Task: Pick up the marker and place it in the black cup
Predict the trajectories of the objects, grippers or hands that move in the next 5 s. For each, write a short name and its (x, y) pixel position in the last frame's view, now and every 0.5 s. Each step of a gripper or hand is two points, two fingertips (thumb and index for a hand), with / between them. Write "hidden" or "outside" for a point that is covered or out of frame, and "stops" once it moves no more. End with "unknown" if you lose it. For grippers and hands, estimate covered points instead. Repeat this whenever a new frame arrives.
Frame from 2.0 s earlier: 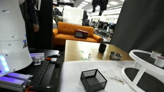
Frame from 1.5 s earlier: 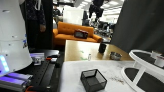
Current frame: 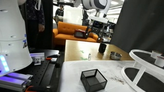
white marker: (89, 57) (89, 57) (89, 57) (89, 57) (89, 57) (90, 57) (92, 57) (92, 54) (93, 43) (93, 39) (94, 39)
gripper: (97, 42)/(88, 39) (98, 48)/(89, 46) (95, 55)/(86, 54) (94, 56)/(86, 55) (95, 58)/(87, 56) (95, 59)/(88, 58) (94, 59)/(91, 59) (92, 55)/(91, 55) (94, 42)/(93, 42) (94, 40)/(92, 40) (95, 39)/(93, 39)

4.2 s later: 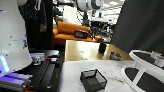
white marker: (93, 39) (93, 39) (96, 38) (99, 37) (101, 38) (102, 40) (102, 43) (103, 44) (103, 46) stops
person's hand: (45, 30)/(43, 32) (42, 30)/(39, 32) (40, 30)/(37, 31) (39, 30)/(37, 31) (40, 30)/(37, 31) stops
gripper: (94, 40)/(92, 40) (94, 40)/(92, 40) (97, 38)/(96, 38) (99, 35)/(97, 35) (103, 37)/(101, 37) (103, 38)/(102, 38) (103, 41)/(102, 41) (104, 42)/(103, 42) (106, 43)/(103, 43) (107, 41)/(100, 40) (105, 37)/(98, 36)

